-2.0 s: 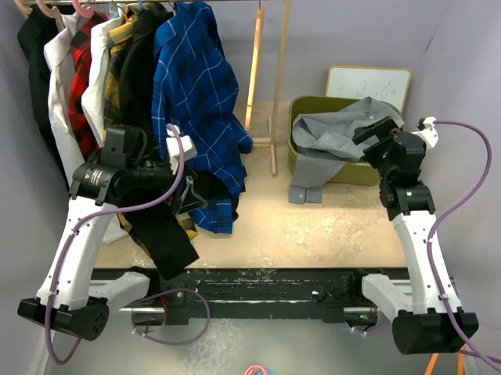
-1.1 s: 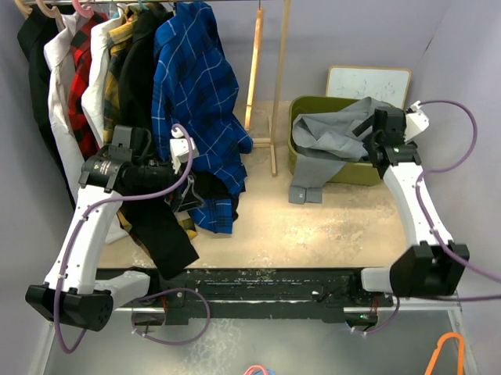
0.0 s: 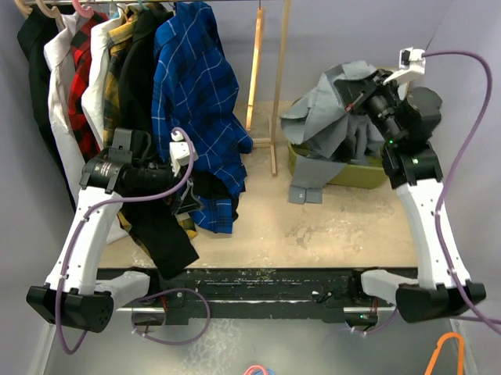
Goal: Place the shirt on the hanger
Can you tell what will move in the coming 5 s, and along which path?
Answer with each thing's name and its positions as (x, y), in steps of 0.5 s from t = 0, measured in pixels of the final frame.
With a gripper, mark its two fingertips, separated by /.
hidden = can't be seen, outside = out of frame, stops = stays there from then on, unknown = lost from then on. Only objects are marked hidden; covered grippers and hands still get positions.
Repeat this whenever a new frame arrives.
grey button-up shirt: (330, 125) (307, 143) (282, 209) (285, 220) (287, 219) (287, 219) (287, 219) (288, 218) (285, 207) (276, 185) (296, 195)
wooden hanger: (254, 63) (254, 63) (254, 62) (254, 61) (254, 61) (254, 60) (250, 54) (250, 53) (254, 57) (251, 61) (257, 63)
robot's left gripper: (195, 181)/(204, 205) (194, 174)/(201, 199) (195, 184)/(201, 209) (198, 202)/(202, 225) (193, 212)/(198, 234) (168, 205)/(179, 233) (169, 213)/(180, 239) (172, 212)/(183, 237) (177, 205)/(187, 230) (190, 188)/(201, 208) (197, 196)/(209, 211)
robot's right gripper: (338, 81)/(338, 81) (340, 62)/(340, 62) (278, 138)/(278, 137) (342, 122)/(365, 137) (260, 167)/(280, 144) (236, 192)/(244, 165) (250, 216)/(254, 191) (257, 224)/(259, 213) (246, 174)/(246, 174) (281, 181)/(281, 181) (260, 224)/(282, 210)

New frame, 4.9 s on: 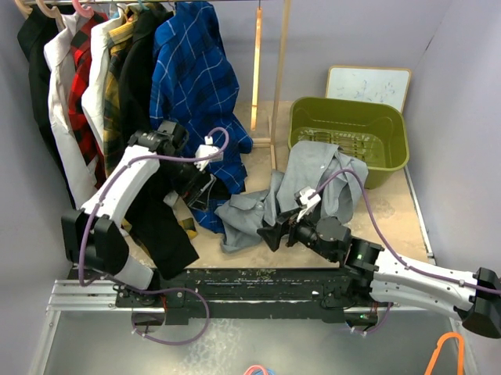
grey button-up shirt: (296, 195) (296, 195) (296, 195) (296, 195) (291, 197) (270, 199) (265, 200) (265, 199) (260, 196) (264, 206) (265, 207)
robot's left gripper: (196, 194)/(207, 210) (222, 181)/(234, 190) (228, 196)/(242, 206) (234, 204)/(241, 208) (227, 203)/(227, 203) (192, 191)/(193, 197) (188, 184)/(188, 191) (191, 182)/(192, 189) (191, 161)/(193, 168) (206, 158)/(209, 165) (202, 167)/(218, 184)
robot's right gripper: (258, 229)/(279, 214) (261, 178)/(290, 171) (270, 171)/(298, 165) (274, 173)/(302, 167) (281, 166)/(309, 160) (240, 172)/(259, 151) (220, 179)/(232, 157) (213, 163)/(214, 161) (238, 154)/(238, 154) (254, 166)/(284, 159) (275, 109)/(306, 111)

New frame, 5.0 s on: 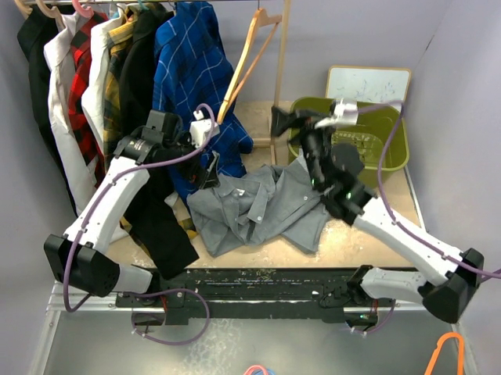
wooden hanger: (250, 57) (255, 59) (252, 60) (252, 53) (254, 55) (287, 78) (293, 133) (285, 187) (339, 179) (319, 189) (305, 200)
robot's left gripper: (202, 168)/(219, 184) (188, 175)/(213, 182) (183, 171)/(209, 178) (184, 172)/(209, 179) (196, 181)/(220, 193) (213, 171)/(237, 175) (225, 186)/(230, 186) (220, 178)/(220, 178) (216, 180)/(241, 185) (227, 189)/(235, 190) (228, 189)/(228, 189)
robot's right gripper: (276, 105)/(307, 107) (251, 43)/(279, 56) (234, 73)/(255, 80) (245, 81)/(248, 81) (253, 82)/(256, 81) (294, 121)/(297, 120) (300, 165)/(302, 165) (296, 214)/(298, 213) (338, 213)/(340, 213) (324, 210)/(326, 210) (314, 228)/(315, 227)

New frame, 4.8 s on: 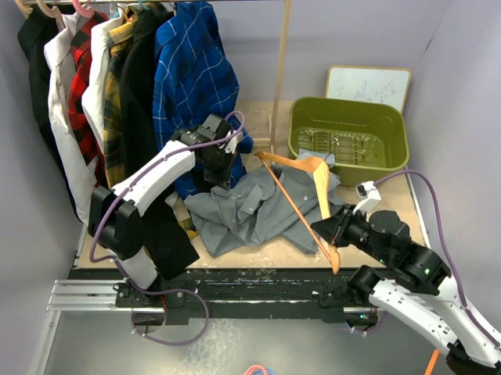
grey button-up shirt: (263, 206) (263, 206) (263, 206) (263, 206) (263, 206) (261, 207) (261, 207) (260, 207) (256, 207) (253, 203) (251, 199)
wooden hanger: (306, 197) (304, 205) (303, 208) (299, 208) (290, 214) (284, 220) (289, 226) (280, 224) (261, 209) (255, 192) (258, 186)
robot's left gripper: (228, 188)/(228, 188) (216, 186)/(240, 192) (212, 180)/(239, 184) (216, 190)/(237, 195) (222, 191)/(222, 191) (212, 184)/(212, 184) (208, 190)/(208, 190) (217, 192)/(217, 192) (228, 179)/(228, 179) (244, 166)/(244, 166) (245, 159)/(249, 166)
robot's right gripper: (313, 224)/(314, 224) (314, 235)/(315, 235) (311, 235)/(312, 235) (309, 232)/(310, 232) (302, 244)/(304, 243) (291, 249)/(292, 248) (311, 256)/(312, 255) (300, 253)/(301, 253) (278, 238)/(279, 237) (267, 218)/(268, 217) (267, 205)/(268, 205)

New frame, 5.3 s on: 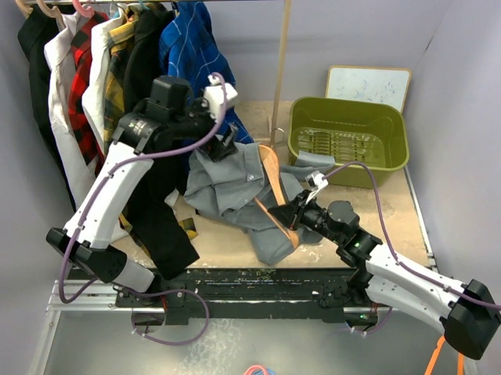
wooden hanger: (260, 186) (256, 187) (250, 188) stops
robot's left gripper: (220, 127)/(238, 150) (236, 137)/(234, 167) (239, 150)/(232, 177) (239, 153)/(233, 174) (240, 163)/(236, 176) (241, 162)/(239, 166) (259, 168)/(254, 179) (246, 149)/(240, 177) (223, 139)/(220, 166) (230, 156)/(227, 169) (235, 168)/(234, 171)

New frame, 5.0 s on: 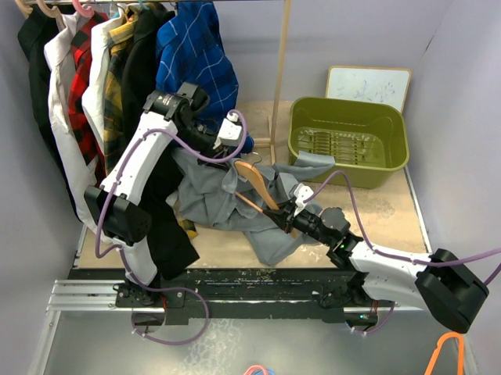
wooden hanger: (247, 187) (249, 187) (246, 192) (246, 185) (253, 156) (248, 153) (241, 153) (238, 154) (230, 159) (226, 157) (225, 156)
robot's left gripper: (236, 167)/(234, 171) (249, 168)/(245, 179) (245, 178)/(244, 180) (248, 171)/(248, 175) (253, 138)/(253, 142) (242, 137)/(243, 141) (240, 140)/(241, 144) (239, 143)/(239, 147) (226, 147)/(226, 151) (220, 145)/(219, 149) (219, 147)/(219, 151)
robot's right gripper: (264, 208)/(265, 207) (264, 208)/(266, 206) (264, 211)/(266, 209) (265, 204)/(285, 187) (300, 194)/(320, 181) (276, 192)/(295, 188) (272, 180)/(285, 176) (277, 181)/(277, 181) (291, 178)/(291, 178) (306, 172)/(306, 172) (307, 166)/(307, 166)

